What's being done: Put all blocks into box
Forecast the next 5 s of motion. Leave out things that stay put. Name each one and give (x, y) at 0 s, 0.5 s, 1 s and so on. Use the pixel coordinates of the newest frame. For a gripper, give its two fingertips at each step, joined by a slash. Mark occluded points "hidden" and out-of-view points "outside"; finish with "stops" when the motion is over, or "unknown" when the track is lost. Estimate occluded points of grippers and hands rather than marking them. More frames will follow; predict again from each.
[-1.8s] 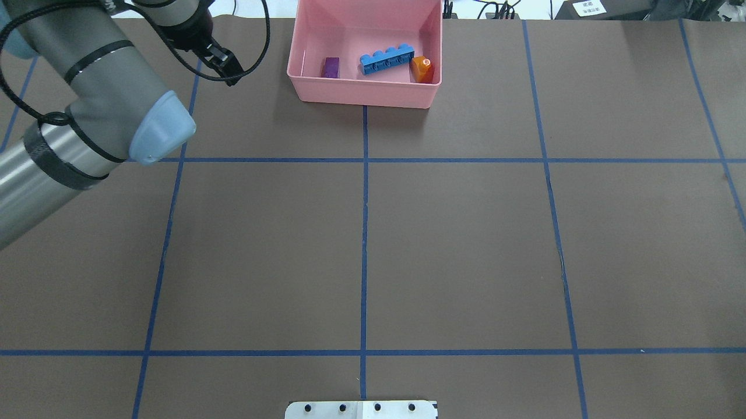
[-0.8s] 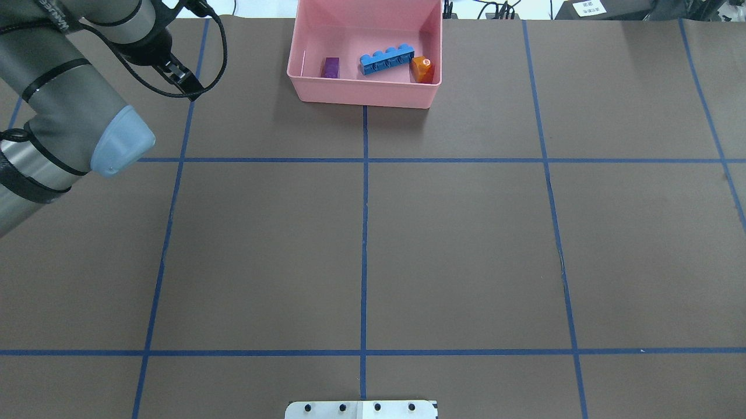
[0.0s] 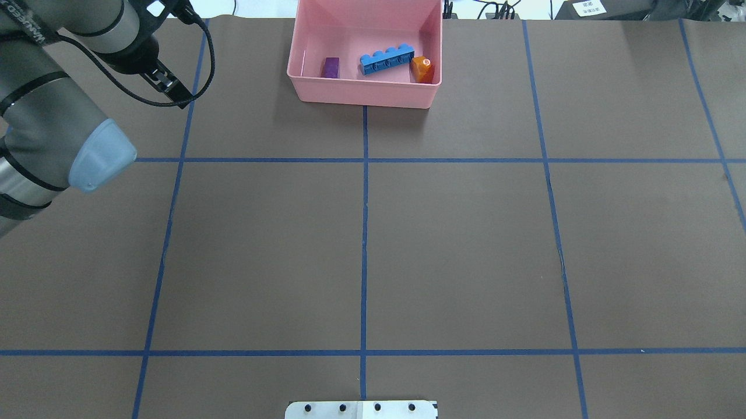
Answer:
robot's left gripper: (148, 70)/(184, 104) (147, 72)/(184, 105) (148, 73)/(184, 107) (146, 74)/(183, 107) (139, 79)/(176, 113) (131, 85)/(168, 119) (128, 87)/(166, 120) stops

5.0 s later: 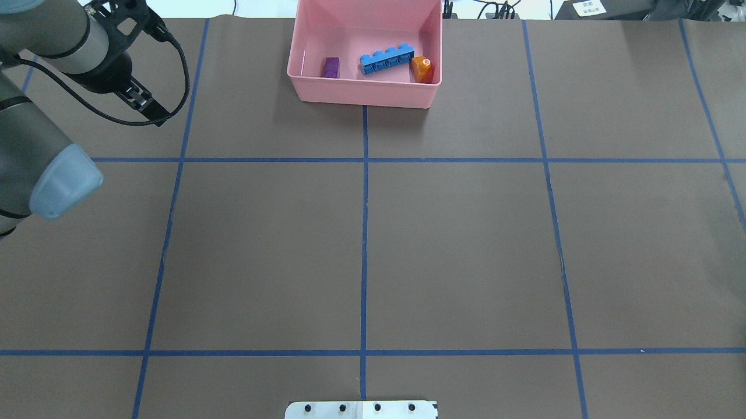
green block: hidden (720, 197) (661, 159) (564, 98) (468, 37) (425, 21) (405, 55) (399, 73) stops
robot's left gripper: (125, 84)/(162, 118) (35, 64)/(75, 93) outside outside outside outside outside outside outside outside outside
robot's right gripper: outside (727, 200)/(739, 199) (669, 114)/(684, 115) (554, 55)/(570, 58) (450, 10)/(465, 14) (407, 2)/(424, 7) outside/(437, 6) (523, 40)/(574, 41) (737, 94)/outside outside outside

